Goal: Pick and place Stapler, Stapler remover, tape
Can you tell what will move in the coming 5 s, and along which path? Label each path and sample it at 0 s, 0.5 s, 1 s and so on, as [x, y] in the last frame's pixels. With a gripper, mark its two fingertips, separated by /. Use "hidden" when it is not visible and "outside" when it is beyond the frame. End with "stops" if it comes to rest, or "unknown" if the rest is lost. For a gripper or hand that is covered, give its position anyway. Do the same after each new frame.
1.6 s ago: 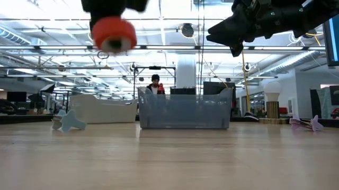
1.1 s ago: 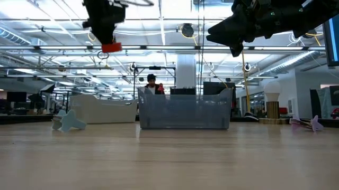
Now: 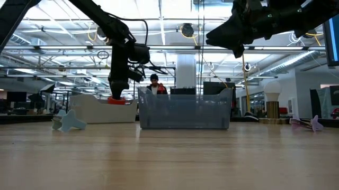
light blue staple remover: [68, 121] [68, 121] [68, 121] [68, 121] [68, 121] [68, 121] [68, 121] [64, 121] [57, 121] stops
robot's left gripper: [117, 101]/[117, 101] [116, 102]/[117, 103] [116, 109]/[116, 110] [111, 105]/[113, 107] [120, 71]/[124, 70] [113, 43]/[111, 37] [68, 84]/[65, 81] [61, 114]/[62, 113] [64, 110]/[66, 107] [49, 110]/[51, 108] [48, 116]/[51, 113]

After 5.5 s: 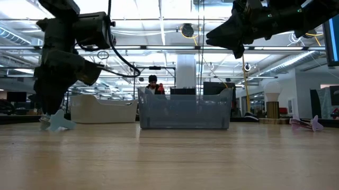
light blue staple remover: [57, 121] [59, 117] [114, 60] [138, 65] [152, 88] [165, 111] [167, 116] [167, 117] [167, 118] [170, 118] [172, 118]
translucent gray bin: [185, 110] [185, 110] [185, 110] [184, 110] [182, 110] [181, 110] [179, 110] [178, 110] [176, 110] [179, 110] [184, 110]
robot's left gripper: [48, 118]/[51, 116] [49, 124]/[50, 123] [107, 72]/[108, 71] [158, 69]/[159, 68] [164, 97]/[165, 96] [162, 112]/[163, 111] [163, 109]/[170, 106] [152, 59]/[157, 56] [115, 94]/[121, 93] [127, 96]/[134, 92] [131, 93]/[139, 89]
robot's right gripper: [207, 38]/[207, 43] [207, 38]/[207, 43] [207, 38]/[207, 43] [207, 38]/[207, 43] [208, 42]/[208, 47] [208, 42]/[208, 47] [208, 43]/[208, 48] [214, 38]/[213, 42] [230, 32]/[228, 36] stops

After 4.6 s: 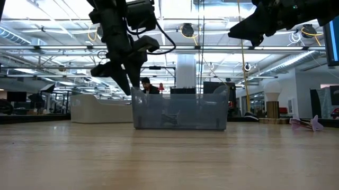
translucent gray bin: [180, 110] [185, 110] [190, 110] [188, 110] [179, 110] [185, 110] [196, 110] stops
robot's left gripper: [130, 94]/[138, 91] [134, 92]/[141, 88] [141, 96]/[149, 91] [130, 96]/[138, 92] [129, 96]/[137, 93] [136, 94]/[146, 89] [144, 87]/[154, 81] [141, 88]/[151, 82] [136, 58]/[144, 52] [122, 45]/[127, 40] [113, 44]/[115, 36]
robot's right gripper: [230, 32]/[229, 36] [230, 32]/[229, 36] [230, 32]/[229, 36] [233, 36]/[231, 39] [245, 35]/[243, 38] [247, 40]/[245, 43] [247, 41]/[245, 43] [253, 47]/[250, 50] [274, 62]/[269, 66] outside/[336, 107] [327, 99]/[320, 103]

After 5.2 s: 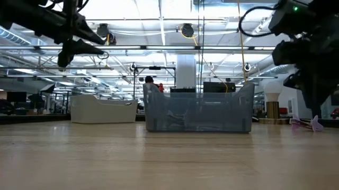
purple staple remover: [307, 123] [308, 124] [309, 125] [304, 125] [304, 125] [304, 125] [304, 125] [304, 125] [305, 123] [295, 111] [237, 63]
robot's left gripper: [105, 50]/[107, 43] [103, 54]/[105, 47] [103, 56]/[105, 50] stops
robot's right gripper: [318, 103]/[312, 106] [326, 121]/[319, 123] [312, 123]/[311, 124] [306, 119]/[306, 119] [309, 118]/[307, 119] [309, 117]/[306, 120] [300, 108]/[298, 111] [300, 114]/[297, 117] [297, 122]/[296, 122] [295, 104]/[295, 104] [236, 44]/[236, 44]

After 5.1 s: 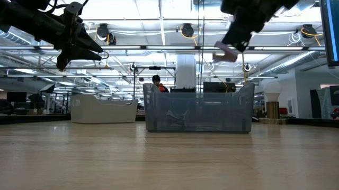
purple staple remover: [226, 53] [217, 89] [216, 95] [212, 101] [212, 117] [211, 121] stops
robot's left gripper: [103, 57]/[105, 51] [103, 57]/[105, 51] [103, 57]/[105, 51] [103, 57]/[105, 51] [103, 57]/[105, 51] [103, 57]/[105, 51] [104, 38]/[102, 32] [94, 36]/[91, 29] [85, 43]/[81, 36] stops
robot's right gripper: [227, 44]/[227, 44] [214, 78]/[214, 78] [212, 87]/[212, 87] [210, 92]/[210, 92] [208, 105]/[208, 105] [211, 103]/[210, 104] [211, 30]/[210, 33] [249, 35]/[247, 38] [268, 31]/[266, 34] [267, 49]/[265, 52] [269, 61]/[266, 64]

